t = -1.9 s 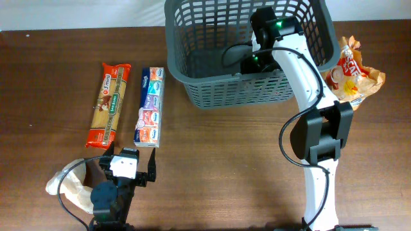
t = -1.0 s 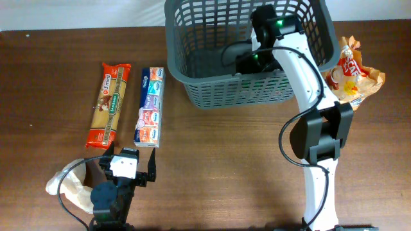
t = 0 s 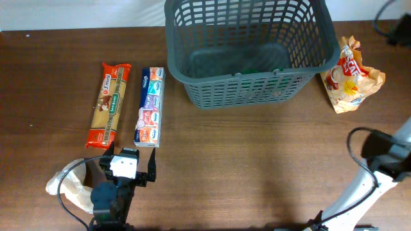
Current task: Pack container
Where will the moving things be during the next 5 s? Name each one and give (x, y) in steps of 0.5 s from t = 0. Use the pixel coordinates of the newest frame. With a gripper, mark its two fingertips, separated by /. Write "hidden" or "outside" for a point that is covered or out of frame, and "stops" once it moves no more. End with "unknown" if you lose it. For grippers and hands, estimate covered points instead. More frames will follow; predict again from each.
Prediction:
orange Nescafe coffee bag: (351, 77) (351, 77) (351, 77) (351, 77) (350, 77) (349, 77) (348, 73) (359, 54) (387, 37) (353, 11) (293, 1)
robot's right gripper: (389, 42)/outside (382, 60)/outside (371, 54)/(405, 56) (343, 66)/(371, 66) (333, 80)/(359, 81) (347, 84)/(348, 84) (346, 83)/(348, 84) (368, 53)/(369, 54) (401, 33)/(403, 34) outside outside

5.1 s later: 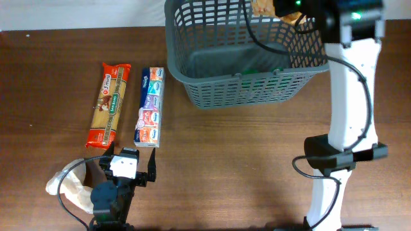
orange Nescafe coffee bag: (280, 0) (265, 13) (264, 25) (268, 36) (260, 47) stops
robot's left gripper: (120, 144)/(153, 149) (120, 144)/(153, 149) (120, 144)/(153, 149) (120, 144)/(153, 149) (120, 144)/(153, 149) (120, 144)/(153, 149) (120, 144)/(153, 149) (120, 144)/(153, 149) (119, 143)/(152, 148) (111, 141)/(148, 149) (102, 134)/(143, 146)
robot's right gripper: outside (269, 17)/(271, 15) (276, 32)/(277, 31) (276, 42)/(277, 41) (269, 49)/(282, 32) (266, 29)/(290, 5) outside outside (406, 57)/outside (386, 73)/outside (383, 72)/outside

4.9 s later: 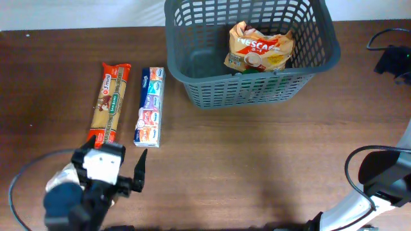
multicoloured tissue multipack: (150, 107) (150, 107) (150, 107) (150, 107) (150, 107) (150, 107) (150, 107) (150, 107) (150, 107) (150, 107) (146, 90)
robot's left gripper: (103, 139)/(144, 150) (104, 109)/(145, 123) (111, 93)/(146, 99) (117, 101)/(150, 103) (131, 104)/(162, 107) (134, 107)/(164, 108) (138, 109)/(166, 110) (142, 116)/(170, 116) (139, 116)/(167, 116) (140, 117)/(166, 118) (152, 113)/(154, 114)

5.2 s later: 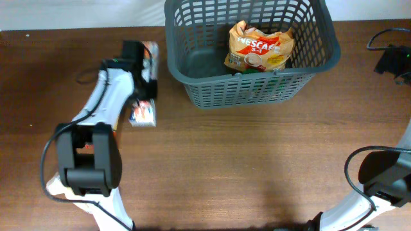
multicoloured tissue multipack: (145, 84) (134, 15) (200, 7) (219, 15) (221, 30) (223, 44) (224, 48) stops
robot's left gripper: (146, 96)/(149, 96) outside outside (230, 23)/(232, 24) (227, 38)/(229, 39) (216, 39)/(240, 50) (200, 9)/(230, 21) (108, 7)/(149, 16) (59, 53)/(101, 51) (63, 71)/(98, 65) (81, 92)/(112, 91)

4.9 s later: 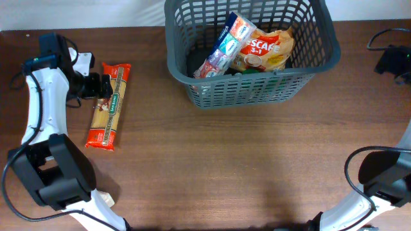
red-ended spaghetti packet: (109, 106) (109, 106) (109, 106) (109, 106) (109, 106) (109, 106) (107, 103) (98, 71) (158, 38) (221, 16) (229, 39)
robot's left gripper: (81, 93)/(112, 91) (85, 94)/(114, 96) (102, 98)/(130, 99) (99, 98)/(127, 98) (97, 100)/(125, 99) (100, 103)/(127, 101) (112, 100)/(112, 100) (105, 82)/(106, 82) outside outside (236, 15)/(243, 19)

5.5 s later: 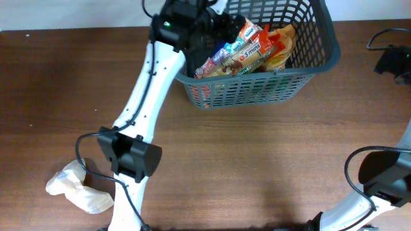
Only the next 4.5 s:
robot's left gripper: (213, 4)/(243, 19) (121, 21)/(160, 26) (77, 62)/(116, 48) (44, 86)/(77, 55) (50, 170)/(70, 133) (43, 201)/(69, 162) (57, 203)/(81, 169) (54, 201)/(75, 168) (67, 199)/(85, 169) (68, 199)/(86, 170)

